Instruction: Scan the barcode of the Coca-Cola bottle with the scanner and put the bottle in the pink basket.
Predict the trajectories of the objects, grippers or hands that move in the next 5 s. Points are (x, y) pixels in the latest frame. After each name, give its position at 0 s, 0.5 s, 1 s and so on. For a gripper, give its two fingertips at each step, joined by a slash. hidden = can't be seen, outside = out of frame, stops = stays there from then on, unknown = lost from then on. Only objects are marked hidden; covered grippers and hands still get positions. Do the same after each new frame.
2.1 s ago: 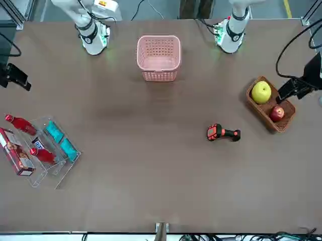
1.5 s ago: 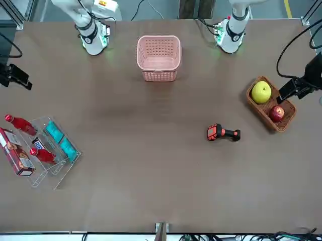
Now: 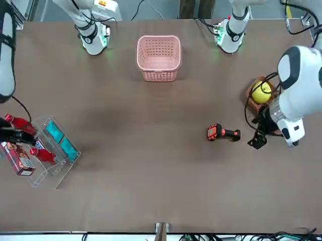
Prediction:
left gripper: (34, 144)/(36, 139) (39, 153)/(40, 148) (44, 152)/(45, 147) (46, 152)/(47, 147) (45, 152)/(46, 147) (44, 153)/(45, 148) (42, 154)/(43, 148) stops
right gripper: (252, 121)/(249, 144) (240, 127)/(237, 154) (231, 128)/(230, 153) (225, 127)/(224, 147) (226, 127)/(225, 144) (226, 127)/(225, 144) (226, 127)/(224, 144) (225, 127)/(224, 143) (225, 129)/(224, 142) (226, 130)/(225, 140) (228, 131)/(227, 141)

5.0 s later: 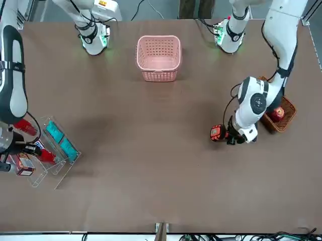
red Coca-Cola bottle: (44, 156) (40, 149) (70, 141) (107, 134) (145, 127) (160, 126) (167, 125) (167, 126) (166, 129) (165, 131) (163, 134)
orange and black barcode scanner: (225, 134) (220, 136) (213, 135) (206, 133) (200, 130) (196, 131) (194, 133) stops
left gripper: (40, 154)/(41, 150) (32, 145)/(34, 141) (61, 139)/(62, 134) (99, 133)/(100, 129) (137, 128)/(137, 123) (151, 126)/(152, 122) (158, 125)/(158, 121) (158, 127)/(159, 123) (157, 129)/(158, 125) (156, 132)/(157, 127) (153, 134)/(154, 130)
right gripper: (228, 131)/(227, 141) (223, 132)/(222, 143) (216, 131)/(216, 142) (210, 128)/(210, 139) (204, 126)/(204, 137) (200, 127)/(200, 138) (198, 129)/(200, 140) stops

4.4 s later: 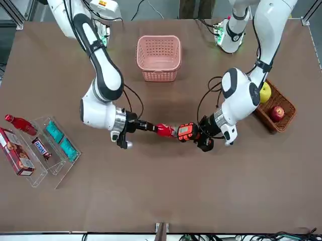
red Coca-Cola bottle: (165, 131) (163, 134) (161, 136) (149, 127) (136, 81) (144, 50) (154, 51) (157, 56) (157, 60) (157, 61) (158, 63)
orange and black barcode scanner: (193, 134) (193, 134) (193, 134) (196, 132) (213, 133) (220, 134) stops
left gripper: (156, 131)/(157, 127) (153, 134)/(154, 129) (150, 136)/(151, 132) (138, 126)/(138, 122) (127, 81)/(127, 76) (139, 48)/(141, 43) (150, 48)/(154, 45) (155, 53)/(159, 50) (155, 56)/(159, 54) (155, 58)/(159, 56) (155, 61)/(161, 57)
right gripper: (197, 129)/(198, 140) (197, 129)/(198, 140) (197, 129)/(198, 140) (200, 128)/(201, 139) (217, 129)/(218, 140) (223, 130)/(224, 140) (225, 130)/(225, 140) (225, 129)/(224, 142) (226, 128)/(224, 146) (236, 129)/(232, 150) (268, 132)/(260, 150)

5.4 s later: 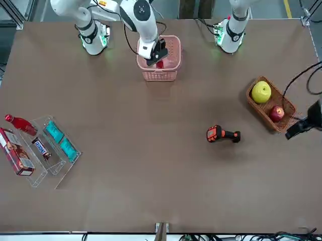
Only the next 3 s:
left gripper: (154, 62)/(165, 55) (143, 57)/(152, 48) (83, 91)/(101, 89) (39, 102)/(56, 103) (34, 102)/(37, 97) (36, 102)/(38, 97) (37, 102)/(39, 97)
right gripper: (286, 134)/(288, 139) (291, 115)/(294, 120) (285, 119)/(287, 124) (281, 120)/(283, 125) (282, 120)/(285, 125) (283, 117)/(285, 122) (283, 116)/(285, 121)

